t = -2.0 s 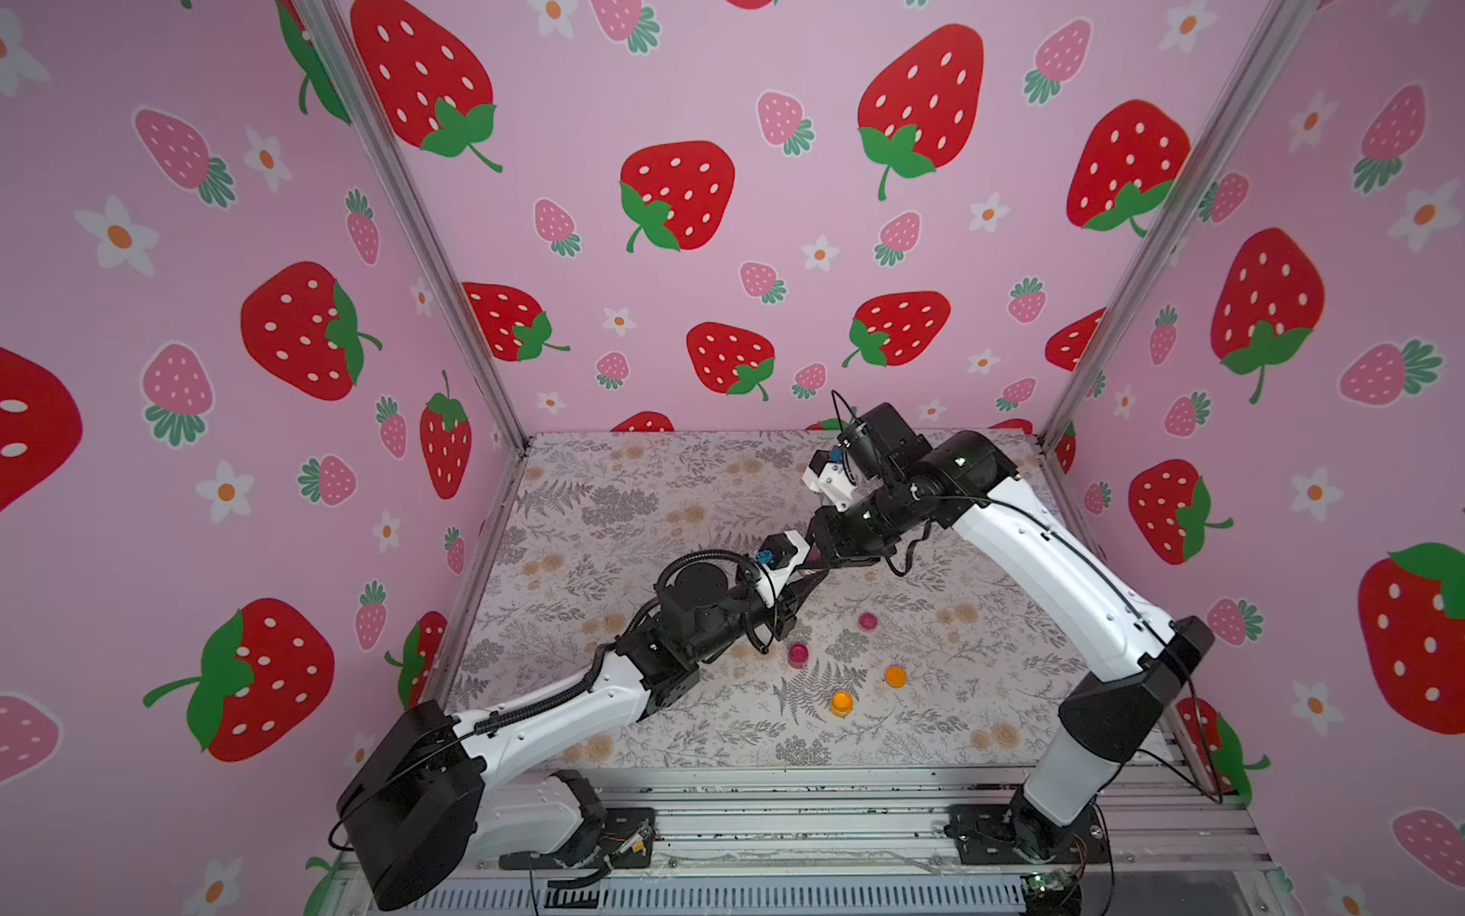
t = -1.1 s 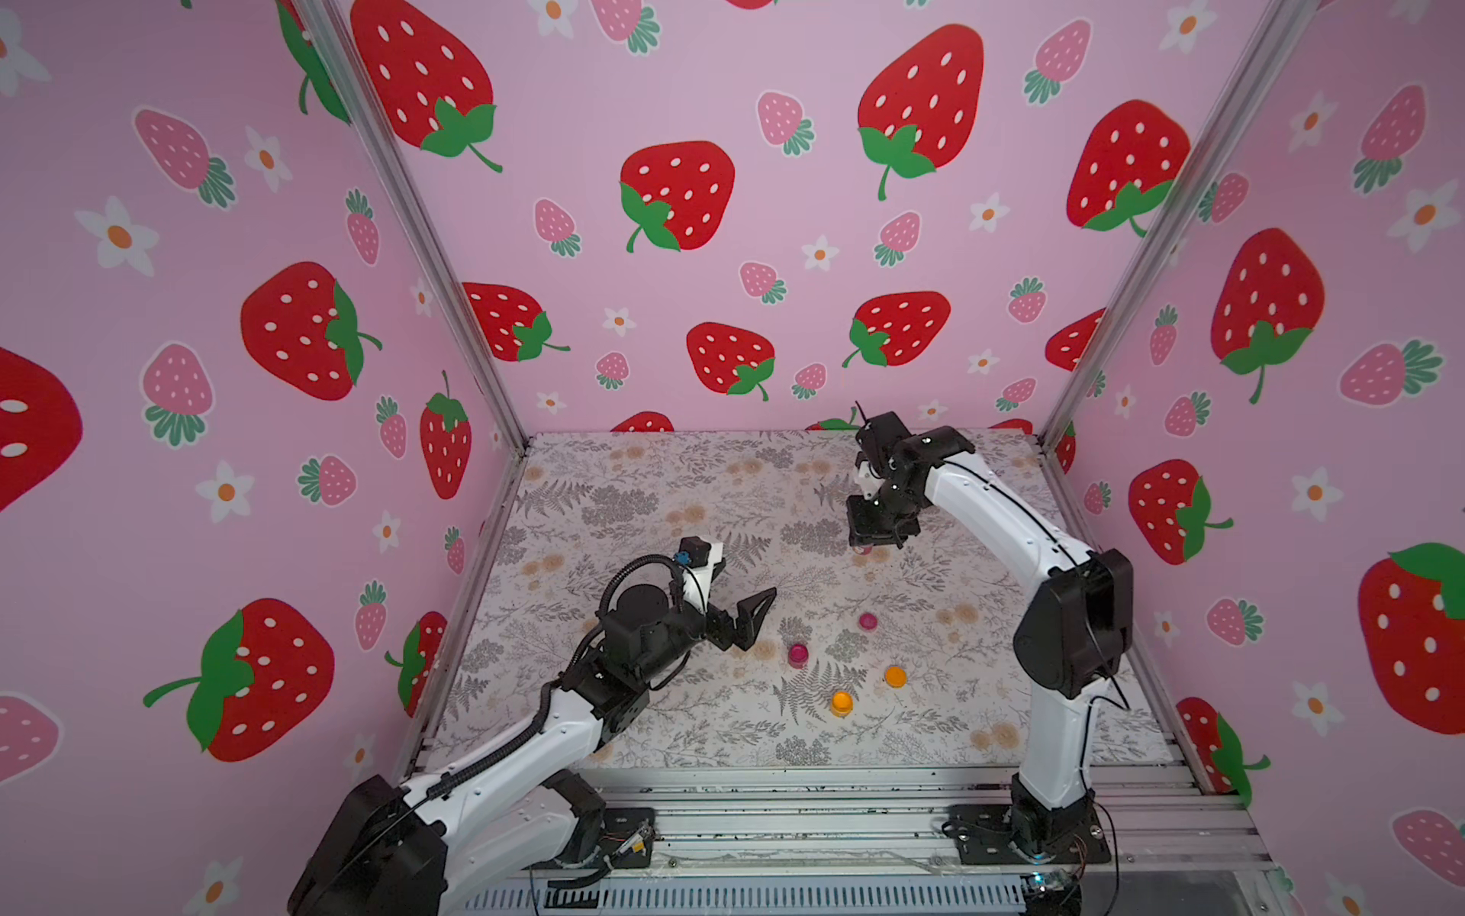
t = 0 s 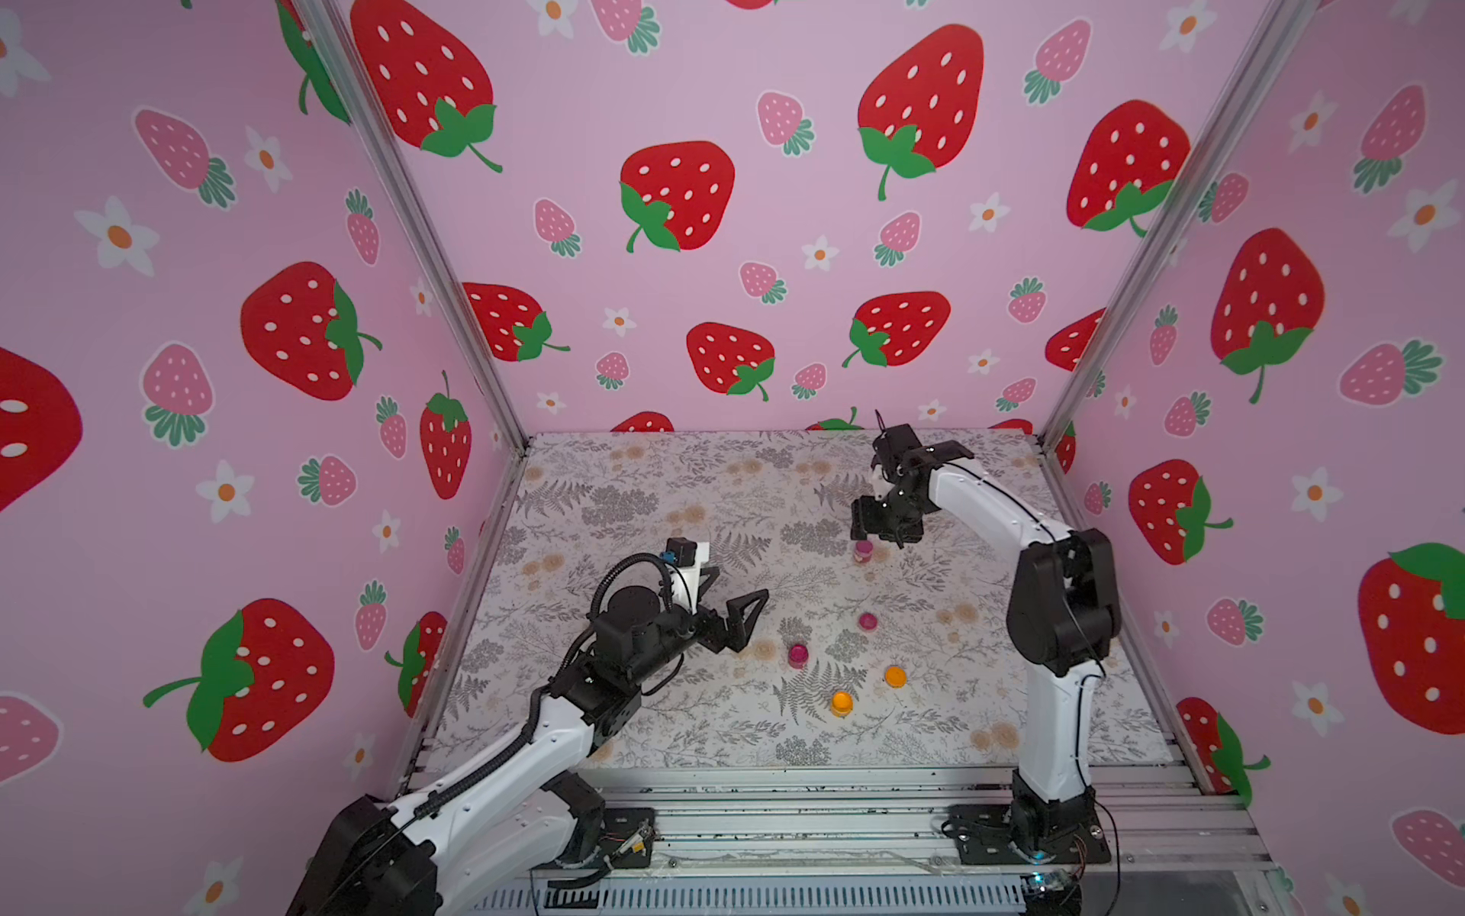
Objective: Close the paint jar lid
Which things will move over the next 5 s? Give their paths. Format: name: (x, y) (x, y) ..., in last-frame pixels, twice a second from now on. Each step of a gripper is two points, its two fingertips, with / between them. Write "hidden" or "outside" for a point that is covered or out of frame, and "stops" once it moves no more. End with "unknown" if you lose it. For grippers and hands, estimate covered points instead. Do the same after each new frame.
magenta paint jar: (797, 655) (797, 655) hidden hidden hidden hidden hidden (844, 577) (835, 581) (818, 600) (811, 606)
robot's left gripper: (719, 572)/(766, 593) (711, 588)/(758, 611) (698, 598)/(745, 623) (696, 602)/(742, 628) (693, 605)/(740, 631) (693, 605)/(740, 631) (713, 602)/(756, 636) (771, 582)/(804, 636) (796, 593)/(820, 648) stops
robot's right gripper: (866, 542)/(904, 540) (837, 623)/(874, 610) (795, 671)/(829, 651) (798, 654)/(827, 639) (803, 654)/(827, 642) (807, 652)/(824, 643) (828, 616)/(846, 611) (847, 567)/(864, 567) (834, 575)/(850, 575) (813, 596)/(828, 595) (807, 602)/(822, 601)

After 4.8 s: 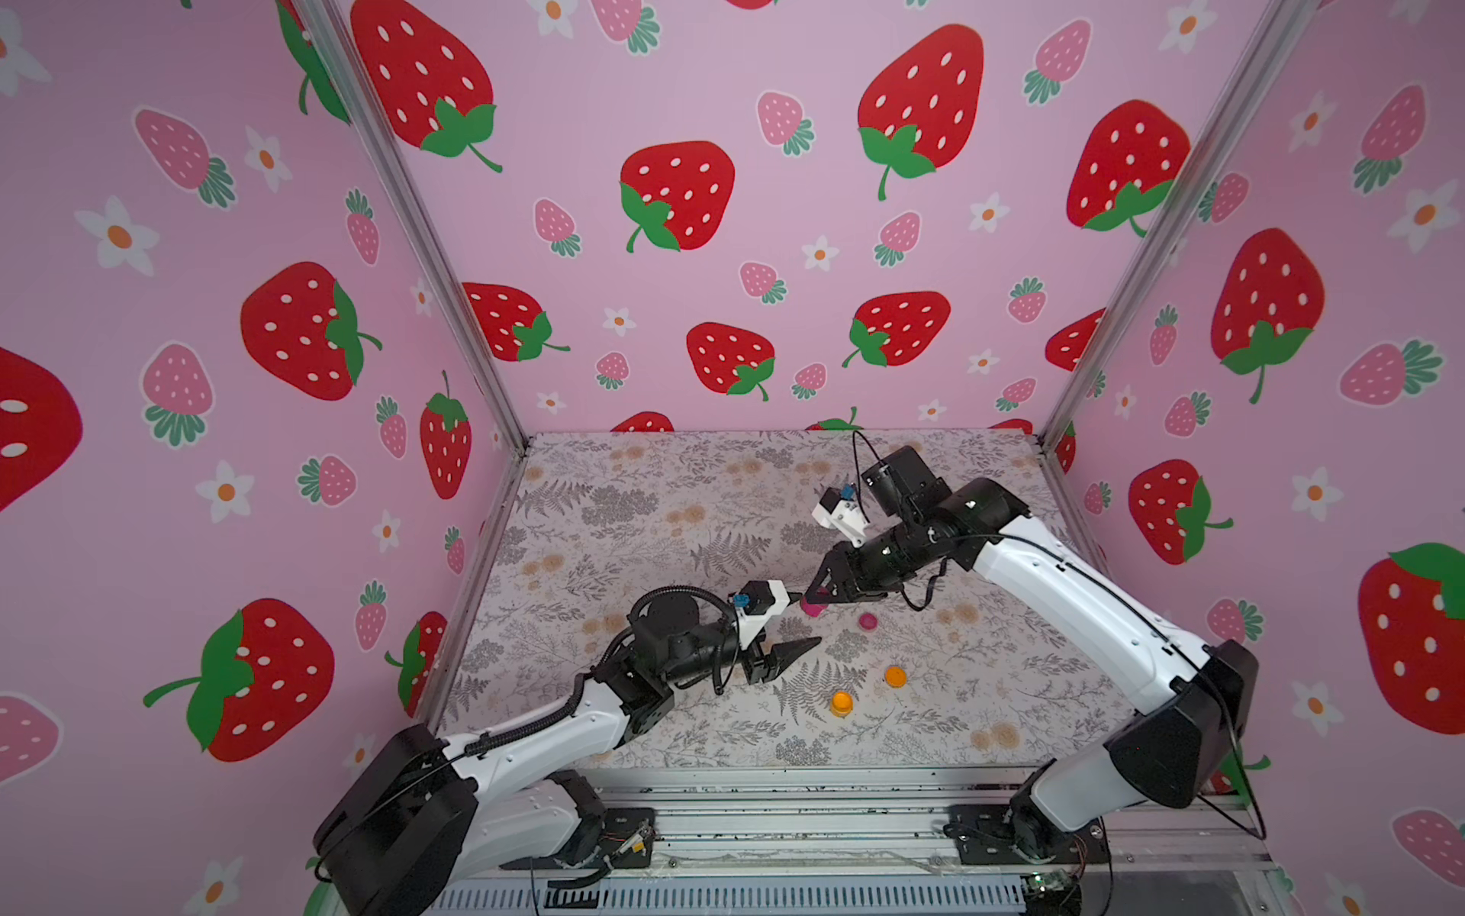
robot's right gripper: (808, 598)/(823, 597) (804, 604)/(819, 604) (804, 605)/(818, 605) (804, 601)/(818, 600) (802, 600)/(816, 600) (798, 602)/(814, 601) (789, 607)/(817, 604) (851, 556)/(890, 556) (876, 619)/(920, 619) (874, 636)/(905, 630) (875, 623)/(901, 617)

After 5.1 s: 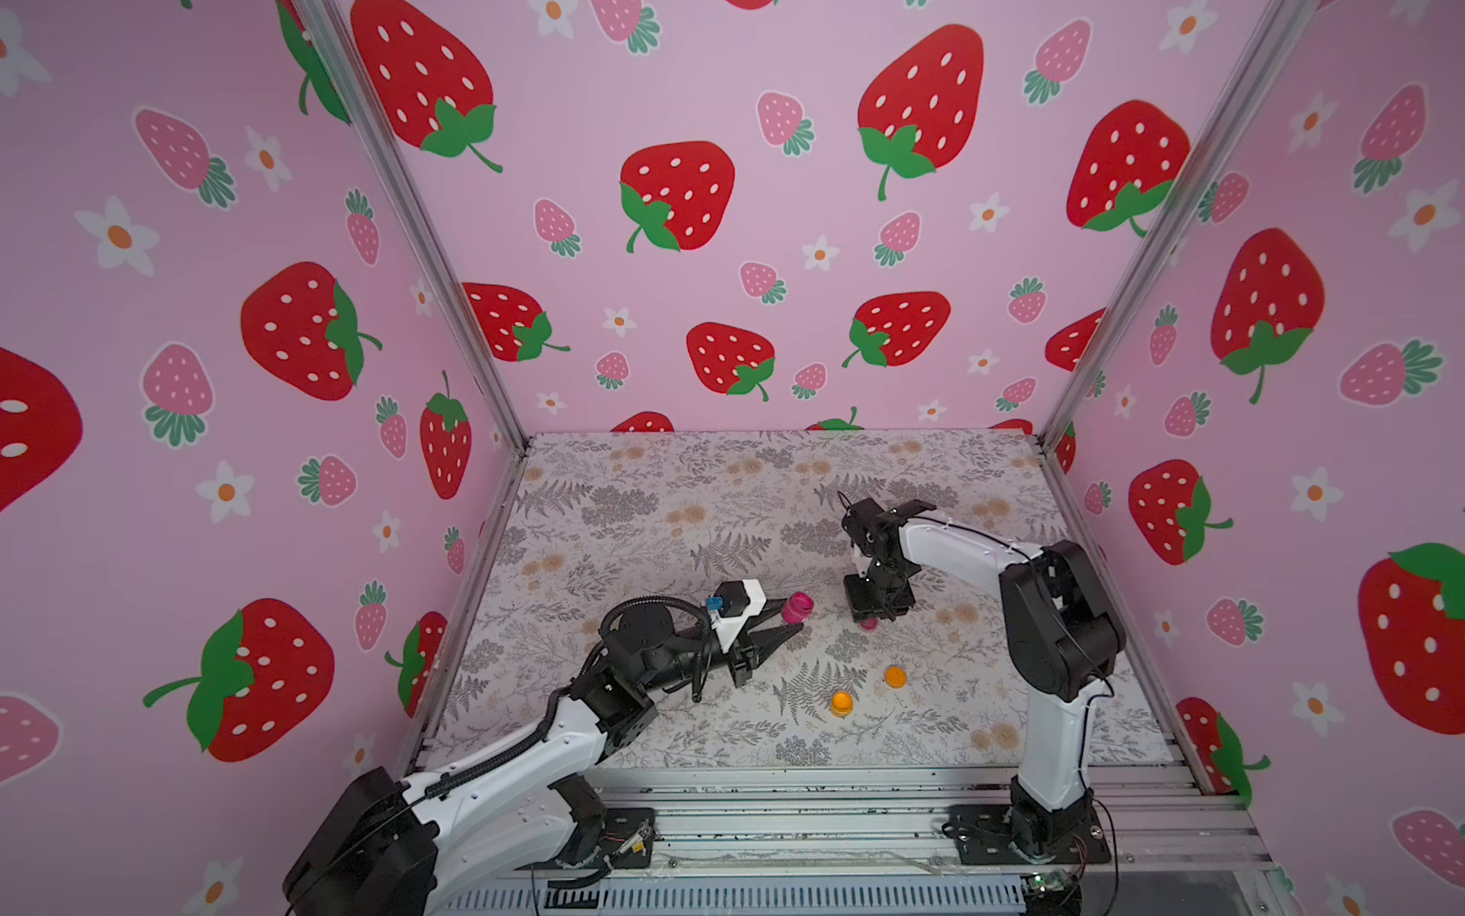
magenta paint jar: (797, 607) (795, 605) (793, 605) (792, 598) (801, 587) (821, 589) (837, 592) (836, 597) (834, 606) (831, 616) (824, 629)
magenta jar lid: (868, 621) (869, 621) (870, 621) (867, 599) (870, 569) (858, 575) (848, 581) (843, 591) (840, 600) (836, 609) (829, 622)
robot's left gripper: (792, 606)/(801, 625) (790, 604)/(799, 624) (789, 603)/(798, 622) (785, 599)/(794, 618) (797, 584)/(807, 602) (829, 586)/(836, 605) (836, 591)/(843, 610) (838, 596)/(845, 614) (839, 602)/(846, 621) (834, 613)/(840, 632) (825, 624)/(831, 643)
robot's right gripper: (875, 624)/(901, 618) (877, 625)/(899, 619) (878, 627)/(897, 623) (879, 620)/(898, 616) (870, 557)/(888, 556) (858, 562)/(872, 563) (850, 578)/(864, 578) (845, 587)/(858, 587) (843, 591)/(856, 590) (836, 608)/(848, 603) (829, 621)/(838, 615)

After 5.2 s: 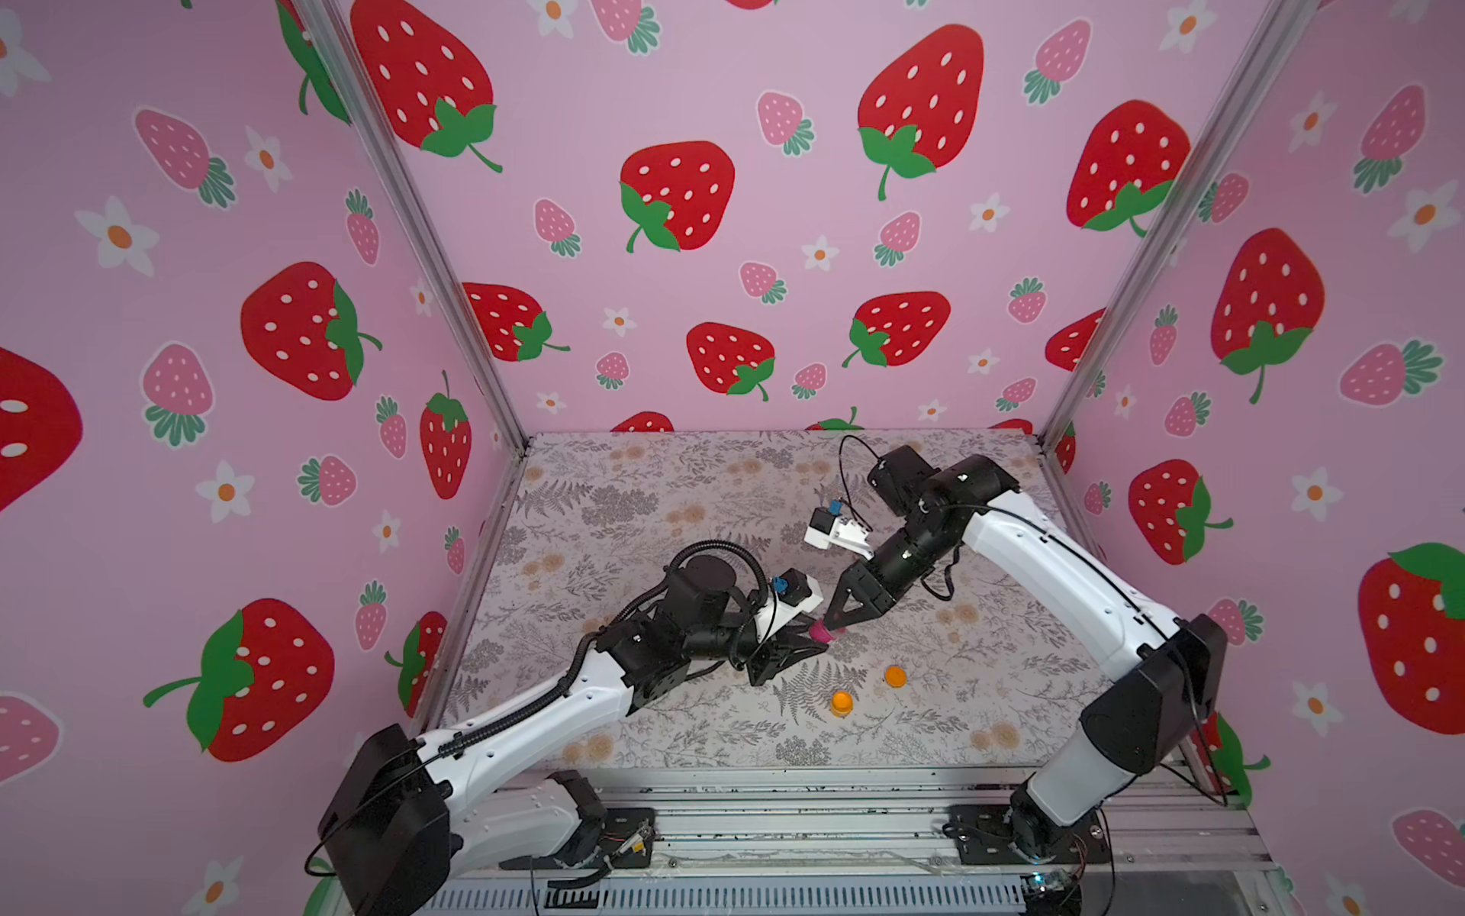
magenta paint jar: (820, 634) (812, 638) (806, 626) (806, 600) (821, 601) (834, 600) (840, 587) (850, 582) stops
magenta jar lid: (824, 627) (817, 634) (810, 621) (810, 595) (826, 597) (838, 595) (843, 582) (855, 575) stops
robot's left gripper: (820, 629)/(827, 648) (813, 635)/(819, 655) (803, 624)/(811, 642) (806, 596)/(816, 615) (828, 598)/(838, 617) (828, 604)/(838, 621) (835, 591)/(845, 608) (849, 584)/(858, 602) stops
robot's right gripper: (826, 626)/(834, 619) (819, 634)/(826, 627) (805, 622)/(816, 619) (791, 614)/(807, 616) (795, 606)/(822, 611) (820, 582)/(844, 596) (848, 565)/(856, 590) (851, 552)/(848, 587) stops

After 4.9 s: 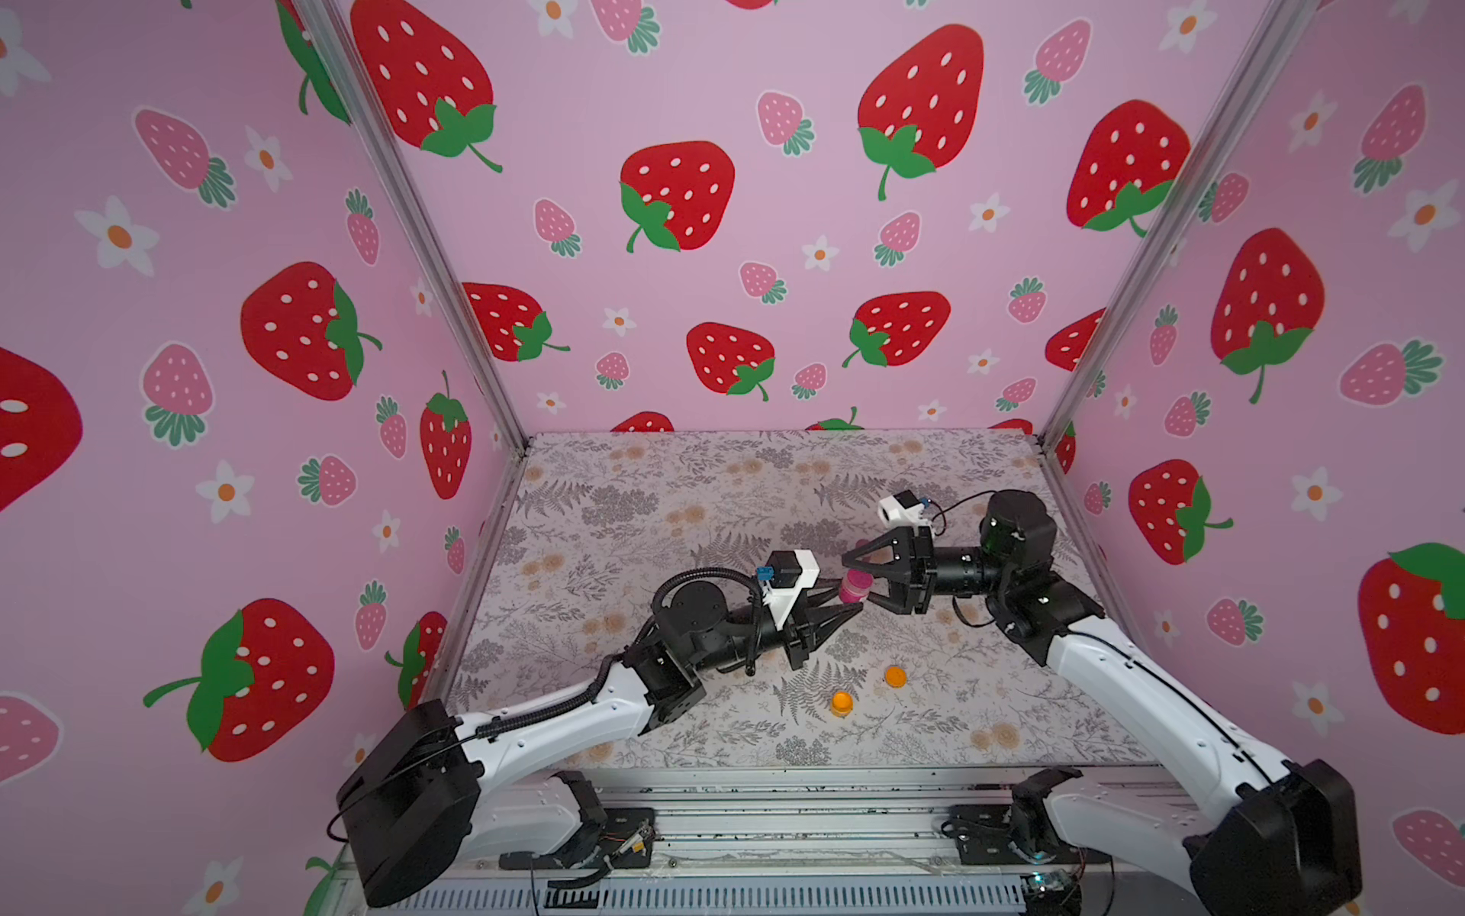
magenta jar lid: (858, 582) (857, 583) (855, 585) (853, 585) (849, 581) (846, 579) (844, 580) (843, 581) (831, 574) stops
robot's right gripper: (843, 559)/(842, 584) (843, 561)/(842, 580) (839, 565)/(839, 586) (845, 574)/(845, 595) (846, 578)/(846, 594) (846, 572)/(845, 594) (842, 570)/(841, 587) (839, 566)/(840, 595) (860, 559)/(880, 563) (864, 584)/(875, 553) (833, 597)/(841, 561)

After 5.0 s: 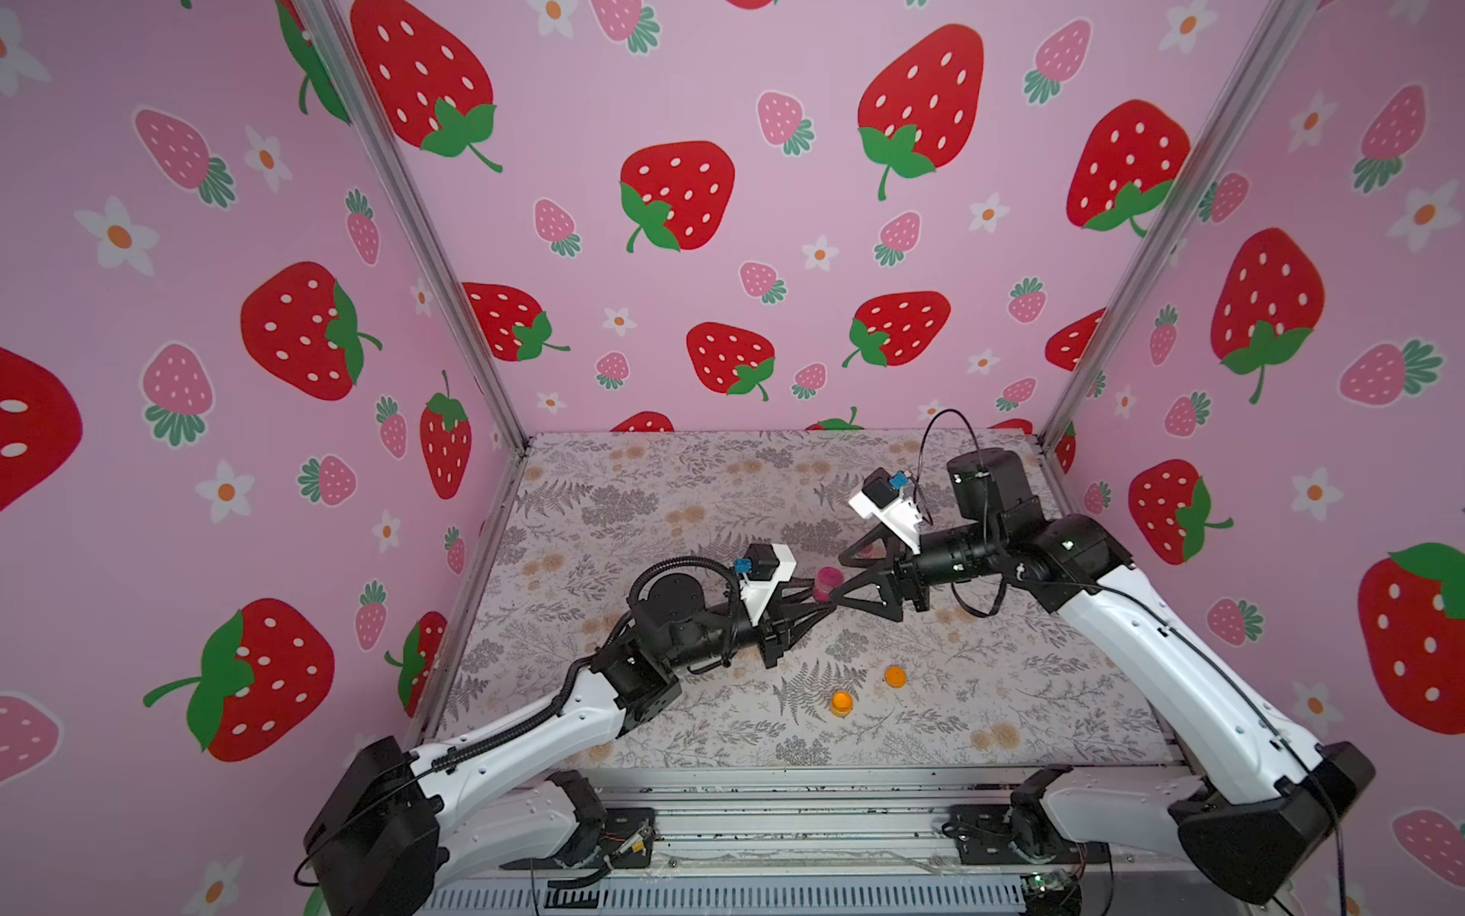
magenta paint jar: (826, 582) (826, 581) (818, 574) (819, 555) (816, 546) (817, 558) (818, 566) (818, 567) (819, 568) (818, 551) (816, 531)
magenta jar lid: (829, 577) (828, 576) (821, 567) (821, 548) (818, 539) (819, 553) (820, 561) (821, 562) (822, 563) (820, 546) (818, 526)
robot's left gripper: (825, 587)/(834, 605) (825, 587)/(834, 605) (820, 580)/(831, 596) (817, 557)/(831, 570) (814, 549)/(828, 562) (813, 560)/(826, 575) (820, 572)/(831, 588) (821, 574)/(832, 589) (821, 574)/(832, 590) (819, 556)/(832, 568) (824, 526)/(839, 537)
robot's right gripper: (832, 597)/(840, 561) (825, 590)/(830, 569) (815, 582)/(823, 567) (809, 560)/(828, 551) (811, 561)/(851, 542) (833, 561)/(865, 530) (820, 582)/(835, 544) (821, 579)/(833, 549) (820, 576)/(827, 557) (809, 558)/(822, 546) (805, 525)/(840, 516)

